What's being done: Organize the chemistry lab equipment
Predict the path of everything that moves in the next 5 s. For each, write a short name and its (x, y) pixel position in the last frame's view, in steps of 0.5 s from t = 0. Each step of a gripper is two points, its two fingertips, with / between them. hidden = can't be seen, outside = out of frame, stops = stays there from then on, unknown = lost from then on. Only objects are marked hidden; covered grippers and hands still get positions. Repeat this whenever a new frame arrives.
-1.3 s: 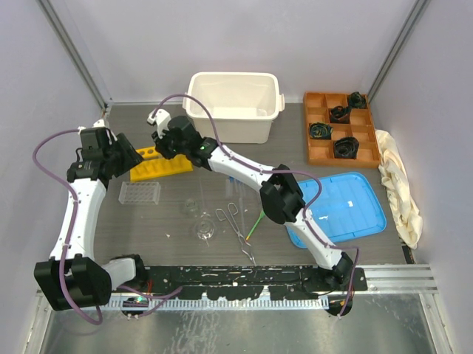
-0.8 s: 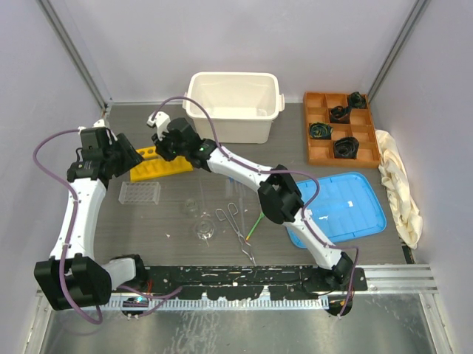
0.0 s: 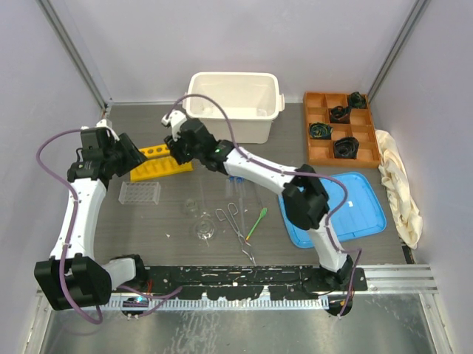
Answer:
clear glass test tube: (228, 190) (228, 190) (228, 190) (228, 190) (228, 190) (228, 190) (228, 190) hidden (213, 186) (211, 185) (206, 182)
robot's left gripper: (135, 165)/(145, 158) (157, 169)/(168, 165) (157, 171)/(168, 167) (158, 172)/(169, 169) (158, 174)/(170, 170) (158, 175)/(170, 171) (158, 177)/(170, 173) (163, 177)/(175, 173) (175, 172)/(185, 168) (183, 170)/(191, 164) (194, 172)/(201, 168)
robot's right gripper: (172, 153)/(180, 147) (211, 147)/(219, 144) (216, 170)/(223, 167) (222, 183)/(228, 181) (223, 184)/(229, 183) (222, 188)/(228, 186) (221, 192)/(226, 190) (223, 197)/(224, 197) (217, 185)/(219, 184) (212, 188)/(213, 186) (205, 183)/(207, 182)

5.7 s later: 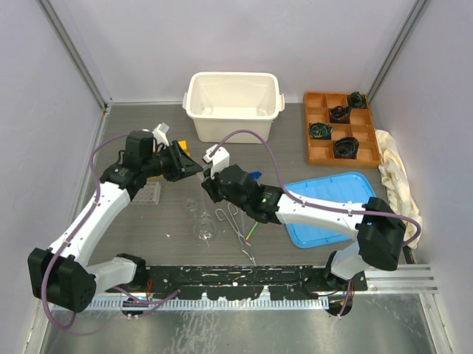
robot's left gripper: (197, 172)/(202, 168) (198, 171)/(200, 170) (198, 171)/(200, 170) (185, 170)/(187, 169) (153, 154)/(156, 154) (139, 147)/(142, 146) (145, 151)/(147, 150) (145, 148)/(148, 147) stops
robot's right gripper: (204, 183)/(206, 182) (203, 183)/(205, 181) (202, 185)/(208, 181) (204, 185)/(215, 177) (222, 185)/(234, 179) (238, 176)/(251, 171) (242, 172)/(255, 168) stops

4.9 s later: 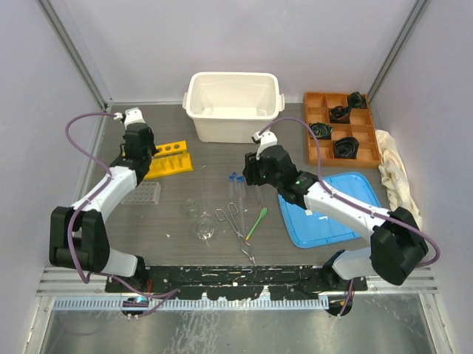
robot's left gripper: (145, 144)/(148, 144) (144, 144)/(146, 144) (143, 146)/(146, 145) (144, 146)/(147, 145) (144, 146)/(146, 145) (144, 146)/(146, 145) (145, 149)/(147, 148) (146, 151)/(150, 150) (147, 153)/(151, 152) (145, 158)/(158, 154) (146, 137)/(147, 136)

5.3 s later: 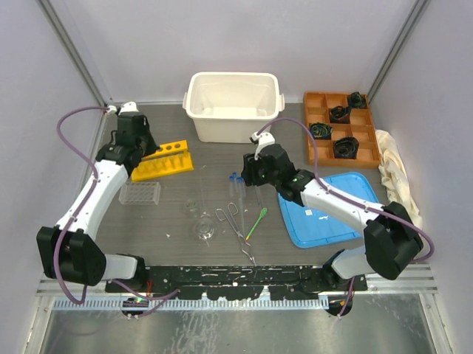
yellow test tube rack: (160, 160) (160, 160) (160, 160) (160, 160) (157, 156) (155, 148) (154, 145) (154, 145) (154, 145) (151, 141) (147, 135)
robot's left gripper: (152, 145)/(153, 145) (164, 169)/(165, 169) (174, 184)/(175, 184) (170, 179)/(170, 179) (164, 179)/(165, 179) (163, 166)/(163, 166) (164, 163)/(164, 162) (153, 160)/(154, 159) (143, 170)/(144, 169) (143, 164)/(143, 163) (137, 158)/(138, 158)
robot's right gripper: (243, 174)/(254, 171) (239, 170)/(250, 167) (236, 167)/(246, 164) (239, 164)/(249, 161) (240, 164)/(250, 161) (241, 166)/(251, 163) stops

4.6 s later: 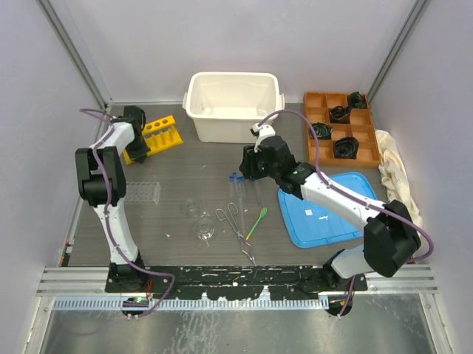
yellow test tube rack: (150, 139) (146, 133) (147, 128) (151, 122) (156, 116) (156, 115) stops
robot's left gripper: (140, 162)/(141, 162) (138, 155)/(138, 155) (140, 146)/(141, 146) (145, 138)/(146, 138) (153, 133)/(153, 133) (164, 141)/(164, 140) (171, 131)/(172, 131) (170, 134)/(171, 134) (151, 123)/(160, 116) (122, 182)/(123, 181) (107, 197)/(108, 196)
robot's right gripper: (241, 168)/(251, 165) (240, 170)/(250, 167) (237, 167)/(247, 164) (236, 164)/(246, 161) (236, 164)/(245, 162) (235, 164)/(245, 162) (235, 162)/(245, 160) (235, 162)/(246, 159) (238, 161)/(250, 157) (240, 177)/(241, 176) (243, 182)/(244, 181)

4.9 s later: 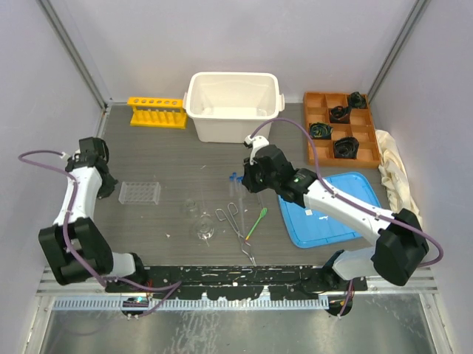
clear plastic tube rack: (140, 192) (142, 192) (149, 186) (156, 179) (160, 170) hidden hidden hidden hidden hidden hidden
robot's left gripper: (106, 196)/(107, 195) (118, 200)/(119, 199) (141, 196)/(142, 195) (155, 191)/(155, 191) (178, 177)/(178, 177) (180, 152)/(188, 149) (183, 180)/(192, 180) (180, 181)/(189, 180) (180, 184)/(189, 183) (180, 184)/(189, 184) (186, 182)/(197, 180)
robot's right gripper: (243, 182)/(244, 181) (244, 184)/(245, 183) (244, 183)/(246, 182) (243, 183)/(244, 183) (244, 184)/(245, 183) (240, 174)/(252, 170) (227, 176)/(232, 174) (227, 189)/(233, 187) (230, 191)/(236, 189) (232, 192)/(233, 191) (232, 197)/(233, 197)

